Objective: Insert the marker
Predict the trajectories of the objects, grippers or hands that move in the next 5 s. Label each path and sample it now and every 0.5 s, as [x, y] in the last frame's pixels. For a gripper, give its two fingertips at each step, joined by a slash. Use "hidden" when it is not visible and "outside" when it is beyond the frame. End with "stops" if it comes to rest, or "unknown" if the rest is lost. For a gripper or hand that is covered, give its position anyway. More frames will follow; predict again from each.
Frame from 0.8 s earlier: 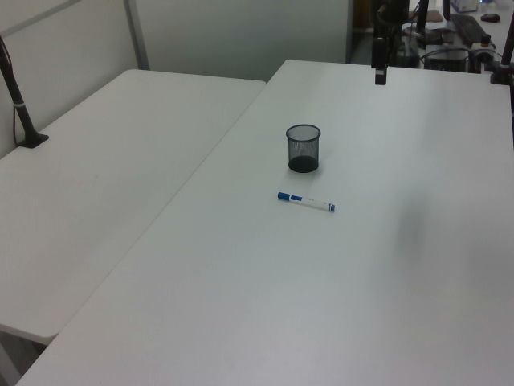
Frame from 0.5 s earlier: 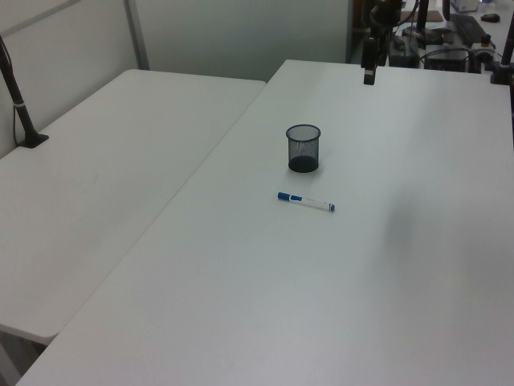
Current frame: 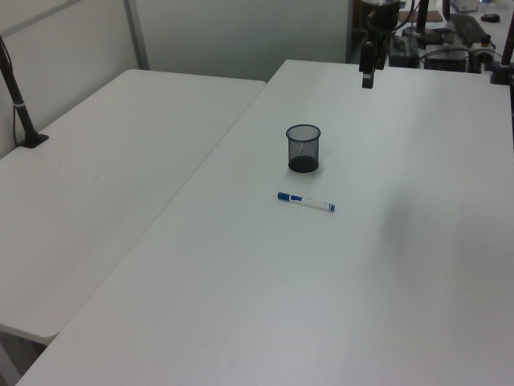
blue and white marker: [306, 202] [306, 202] [306, 202] [306, 202] [306, 202] [296, 187] [291, 139] [291, 115] [292, 111] [293, 122] [301, 142]
gripper: [378, 70]/[367, 87] [354, 91]/[343, 109] [320, 144]/[305, 162] [299, 174]/[287, 187] [295, 196]/[288, 205] [288, 191]/[285, 195] [279, 132]/[275, 135] [280, 93]/[275, 94] [284, 103]/[280, 105] [287, 110]/[280, 113] [294, 105]/[272, 116]

